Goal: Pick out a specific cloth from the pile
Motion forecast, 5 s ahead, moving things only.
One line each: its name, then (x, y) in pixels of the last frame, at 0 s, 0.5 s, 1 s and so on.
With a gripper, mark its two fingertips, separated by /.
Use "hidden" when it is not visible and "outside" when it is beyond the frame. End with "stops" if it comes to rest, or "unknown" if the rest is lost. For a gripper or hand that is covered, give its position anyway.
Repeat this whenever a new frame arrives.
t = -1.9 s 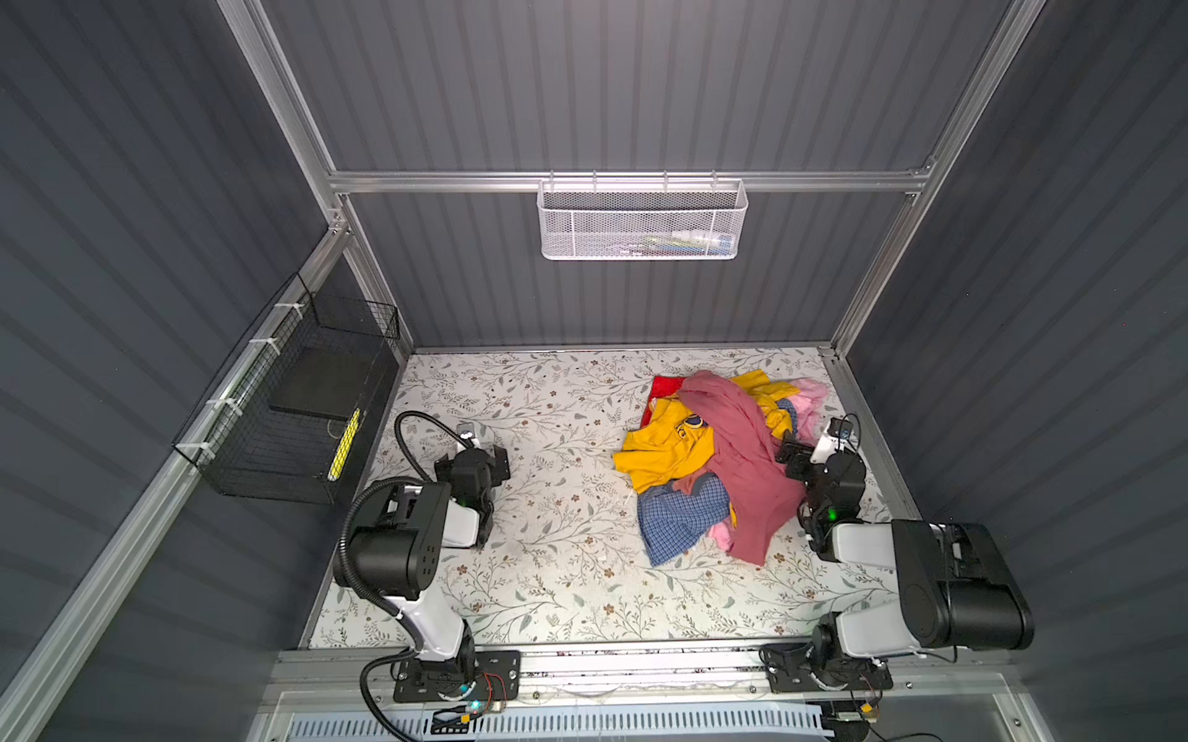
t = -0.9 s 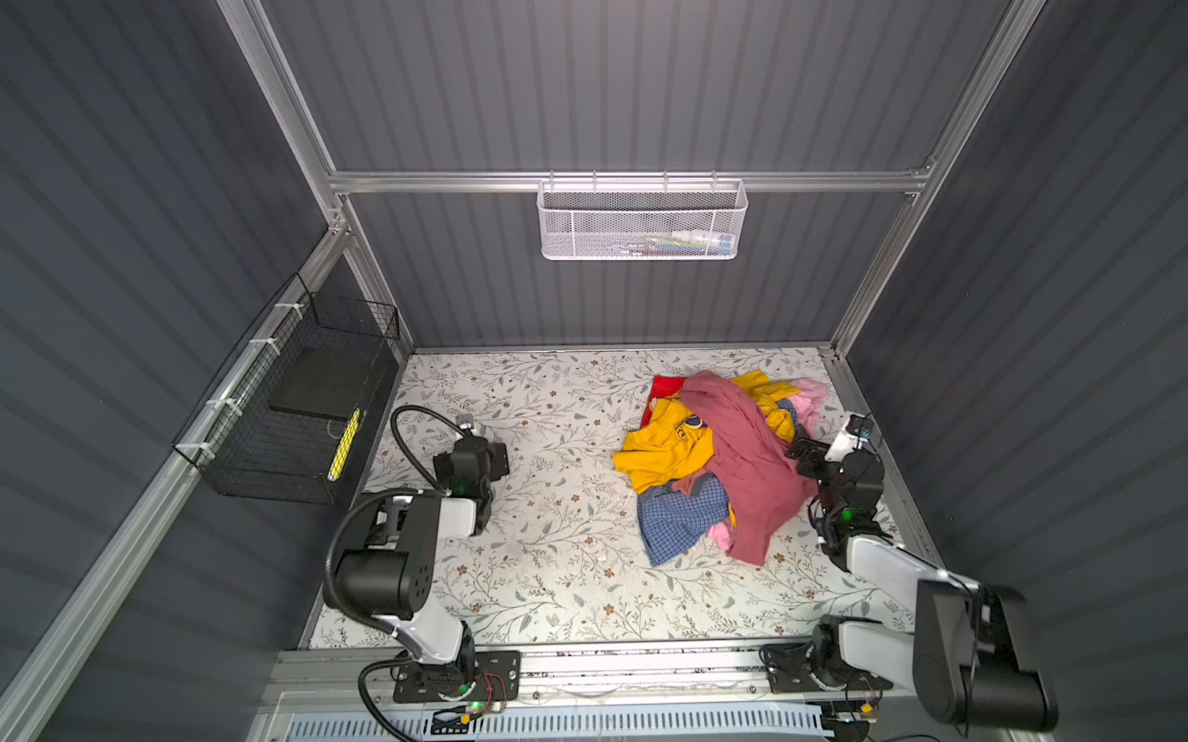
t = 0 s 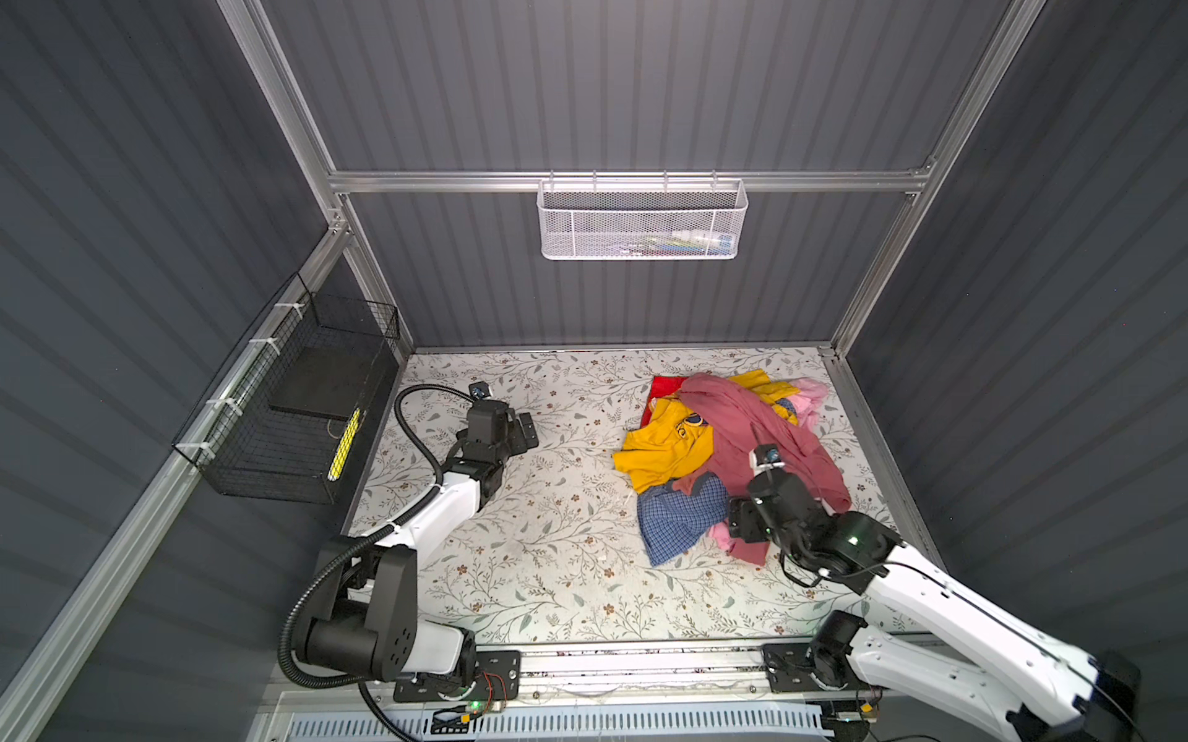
light pink cloth: (776, 445) (776, 445) (776, 445) (776, 445) (779, 442) (780, 433) (758, 435) (760, 443) (737, 443) (703, 443) (698, 446)
dusty rose cloth: (757, 454) (757, 454) (757, 454) (757, 454) (763, 445) (755, 418) (748, 405) (758, 424) (757, 441) (749, 458) (749, 462)
yellow cloth: (678, 440) (678, 440) (678, 440) (678, 440) (678, 438) (678, 434) (675, 429) (670, 429) (663, 432) (655, 439) (654, 440)
blue checked cloth: (681, 514) (681, 514) (681, 514) (681, 514) (685, 510) (695, 486) (693, 476) (687, 486) (677, 500) (668, 512) (666, 514)
bright red cloth: (663, 391) (663, 391) (663, 391) (663, 391) (663, 391) (663, 391) (692, 425) (692, 423) (681, 411) (662, 390) (660, 387)
robot's left gripper: (485, 432)/(528, 421) (482, 437)/(526, 425) (482, 440)/(525, 428) (481, 441)/(525, 429) (481, 441)/(524, 429) (482, 441)/(525, 429) (483, 440)/(527, 428) (486, 441)/(529, 430) (489, 450)/(533, 440) (489, 463)/(532, 453) (487, 465)/(529, 455)
robot's right gripper: (728, 503)/(769, 498) (718, 546)/(744, 542) (707, 537)/(726, 533) (709, 530)/(718, 529) (720, 509)/(722, 509) (746, 455)/(747, 455) (757, 411)/(758, 410) (760, 365)/(762, 364) (705, 370)/(706, 370) (669, 408)/(670, 407) (655, 414)/(682, 407)

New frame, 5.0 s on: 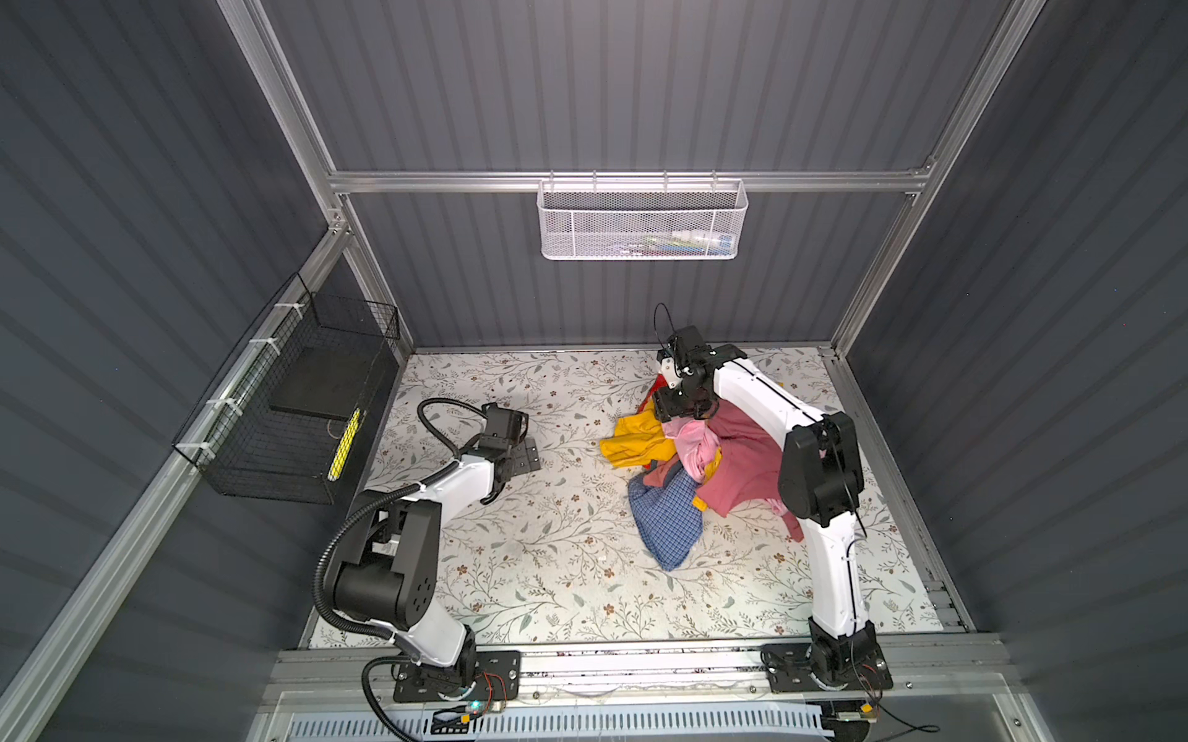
light pink cloth: (698, 445) (696, 451) (696, 451) (696, 451) (696, 451) (696, 451) (696, 451) (704, 451) (738, 427) (771, 366) (762, 352)
dusty rose cloth: (748, 462) (763, 466) (762, 464) (761, 462) (761, 462) (761, 462) (761, 462) (765, 459) (750, 435) (710, 405) (684, 400)
blue checked cloth: (666, 514) (666, 516) (666, 516) (666, 516) (666, 516) (666, 516) (666, 516) (666, 516) (678, 520) (689, 510) (700, 491)
bright red cloth: (659, 388) (668, 384) (668, 384) (668, 384) (668, 384) (668, 384) (668, 384) (668, 384) (662, 388) (748, 430) (748, 430)
robot's right gripper: (656, 416)/(680, 409) (690, 385)/(734, 376) (814, 432)/(855, 455) (837, 437)/(860, 465) (834, 431)/(851, 457) (826, 448)/(833, 476) (819, 443)/(822, 460) (830, 421)/(830, 421) (825, 340)/(825, 340) (799, 253)/(799, 253) (791, 217)/(791, 217)

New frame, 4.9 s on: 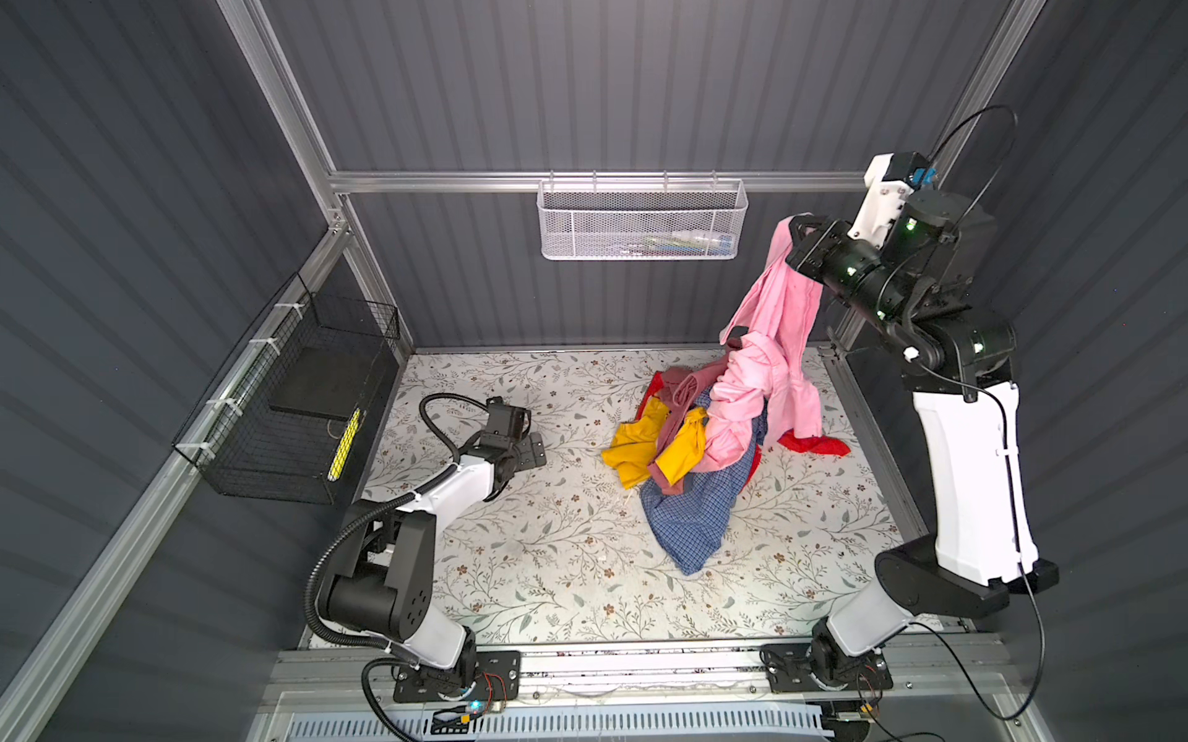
light pink cloth: (765, 354) (751, 343) (712, 353) (689, 368) (688, 383) (692, 390) (679, 381) (639, 368) (578, 360) (525, 369) (497, 390)
blue checked cloth: (698, 493) (709, 483) (711, 480) (711, 477) (711, 477) (711, 477) (712, 474) (714, 469) stops
bright red cloth: (748, 430) (748, 430) (748, 430) (781, 441) stops
robot's left gripper: (495, 458)/(538, 448) (500, 457)/(543, 448) (519, 425)/(563, 420) (604, 384)/(641, 394) (654, 391)/(683, 398) (663, 372)/(664, 372) (646, 343)/(646, 343) (631, 310)/(632, 310) (567, 292)/(568, 292) (511, 305)/(512, 305) (493, 330)/(494, 330)
robot's right gripper: (791, 220)/(791, 220) (763, 199)/(763, 199) (693, 212)/(693, 212) (651, 247)/(651, 247) (645, 278)/(645, 278) (682, 314)/(686, 316) (693, 342)/(728, 355) (697, 369)/(734, 381) (701, 391)/(738, 400) (709, 391)/(748, 399) (714, 398)/(754, 405)

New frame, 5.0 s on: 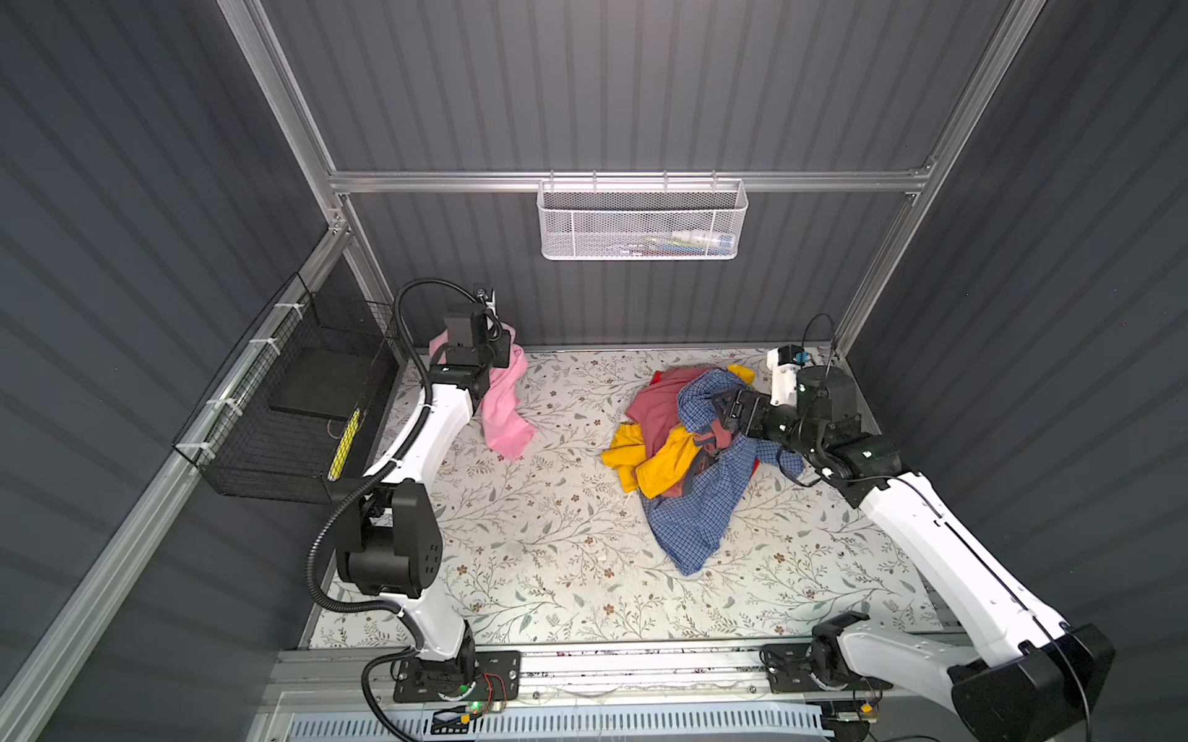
light pink cloth: (496, 391) (513, 421) (514, 426) (514, 429) (507, 431) (504, 433) (509, 434) (518, 419) (528, 398) stops
robot's left gripper: (493, 332)/(494, 332) (532, 404)/(532, 404) (535, 426)/(535, 426) (519, 451)/(520, 450) (494, 446)/(532, 439) (480, 428)/(523, 427) (505, 442)/(542, 447) (523, 427)/(527, 428) (523, 398)/(527, 401) (527, 398)/(530, 401) (508, 390)/(537, 412)
robot's right gripper: (715, 398)/(755, 405) (715, 401)/(755, 407) (713, 403)/(753, 410) (710, 406)/(751, 412) (712, 413)/(754, 419) (715, 413)/(758, 417) (717, 416)/(761, 420) (721, 412)/(766, 415) (726, 410)/(772, 414) stops

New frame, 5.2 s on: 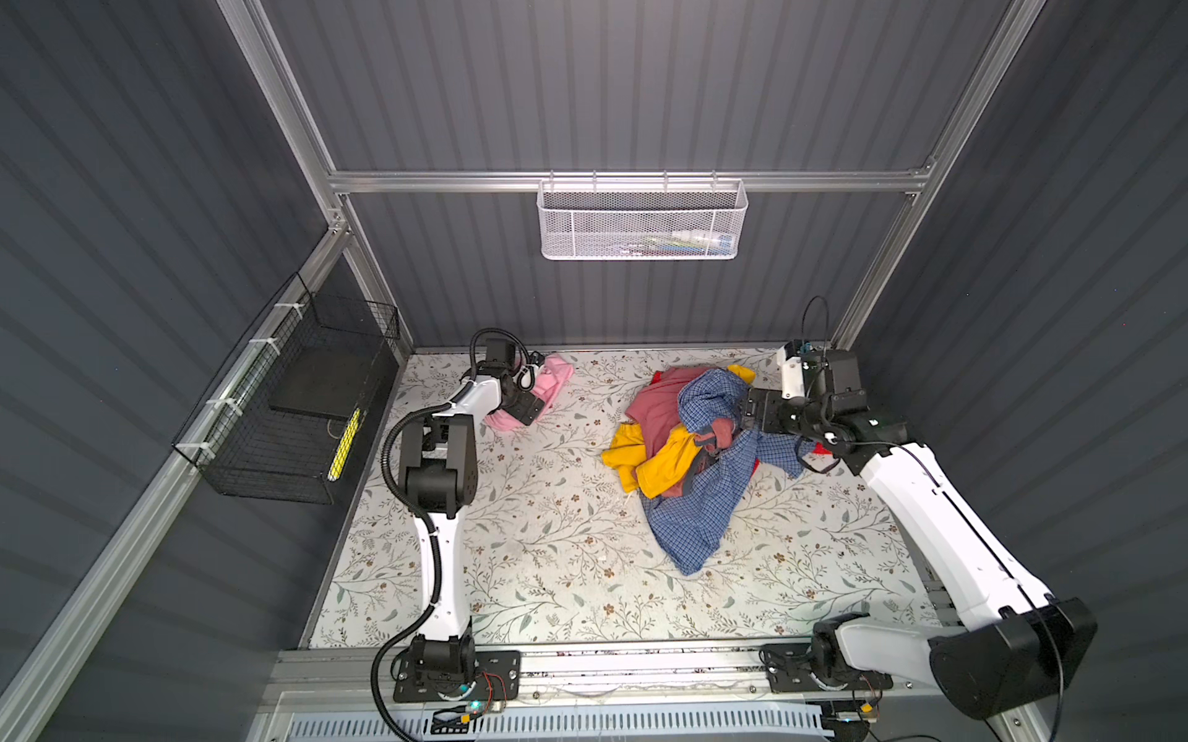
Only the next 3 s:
robot's left gripper: (506, 390)/(537, 411) (492, 377)/(528, 397) (465, 409)/(512, 411) (446, 470)/(491, 458) (446, 464)/(490, 453) stops
robot's right gripper: (737, 403)/(783, 407) (775, 399)/(825, 403) (786, 452)/(837, 455) (791, 466)/(840, 473) (778, 446)/(823, 451) (774, 435)/(818, 439) (773, 436)/(817, 439)

